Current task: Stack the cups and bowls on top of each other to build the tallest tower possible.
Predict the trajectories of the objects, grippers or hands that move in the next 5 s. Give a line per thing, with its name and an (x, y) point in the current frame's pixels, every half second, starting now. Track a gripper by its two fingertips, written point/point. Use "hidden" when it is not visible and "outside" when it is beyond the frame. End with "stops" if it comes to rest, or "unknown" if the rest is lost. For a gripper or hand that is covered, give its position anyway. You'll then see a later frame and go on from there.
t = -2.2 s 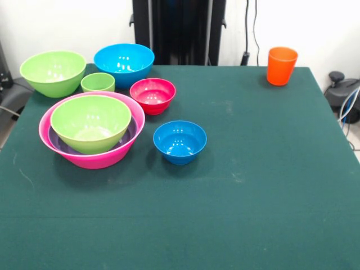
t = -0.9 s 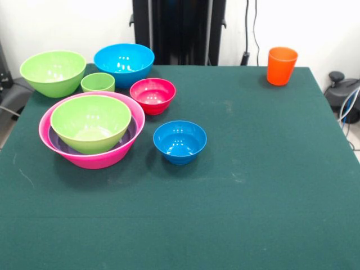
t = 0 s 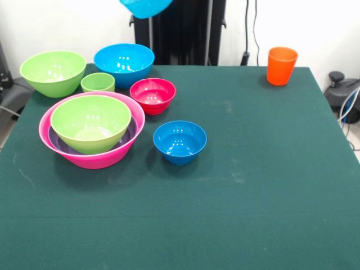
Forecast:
translucent blue bowl: (146, 1) (135, 2) (151, 6) (155, 18) (156, 33) (146, 45) (126, 61) (109, 74) (98, 93) (94, 111) (91, 121)
gripper: outside outside outside (189, 6)/(189, 6) (184, 23)/(184, 23) (172, 39)/(172, 39) (153, 54)/(153, 54) (136, 64)/(136, 64) (125, 84)/(125, 84) (122, 105)/(122, 105) (118, 118)/(118, 118)

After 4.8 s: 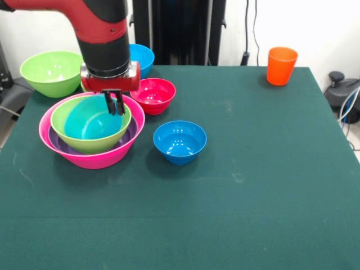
translucent blue bowl: (93, 119) (88, 124) (91, 127) stops
gripper: (120, 114)/(120, 114) (115, 124)/(114, 124) (120, 125)/(100, 126) (110, 119)/(89, 119) (106, 90)/(83, 89) (139, 59)/(116, 59) (166, 49)/(145, 50) (175, 37)/(155, 39) (164, 24)/(144, 24) (152, 20)/(132, 20) (144, 20)/(124, 20)

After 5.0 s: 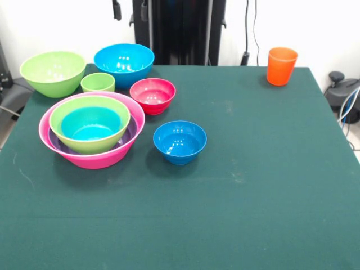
gripper: (147, 20)/(127, 20) (144, 23)/(124, 23) (142, 28)/(123, 28) (146, 31)/(128, 32) (156, 35)/(139, 37) (164, 40)/(147, 42) (168, 43)/(151, 45) (173, 35)/(155, 37) (193, 28)/(176, 29) (211, 36)/(193, 37) (228, 45)/(210, 45)

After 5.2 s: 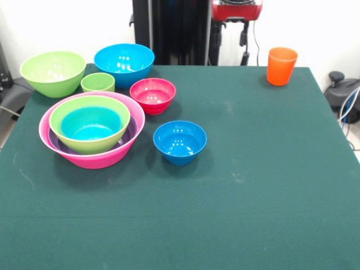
gripper: (242, 46)/(224, 46) (259, 41)/(241, 40) (272, 39)/(255, 38) (278, 47)/(260, 47) (278, 54)/(261, 54) (276, 57)/(260, 56) (274, 57)/(258, 57) (277, 59)/(261, 58) (277, 62)/(261, 61) (268, 66)/(268, 66) (268, 66)/(268, 66)

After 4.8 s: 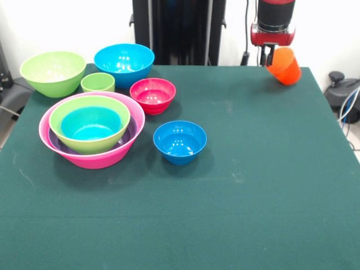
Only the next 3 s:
orange cup: (284, 66) (284, 67) (283, 76) (264, 76) (249, 78) (233, 81) (215, 87)
gripper: (268, 66)/(268, 66) (269, 66)/(269, 66) (271, 62)/(271, 62) (274, 55)/(274, 55) (278, 55)/(270, 55) (278, 57)/(261, 56) (268, 60)/(250, 58)

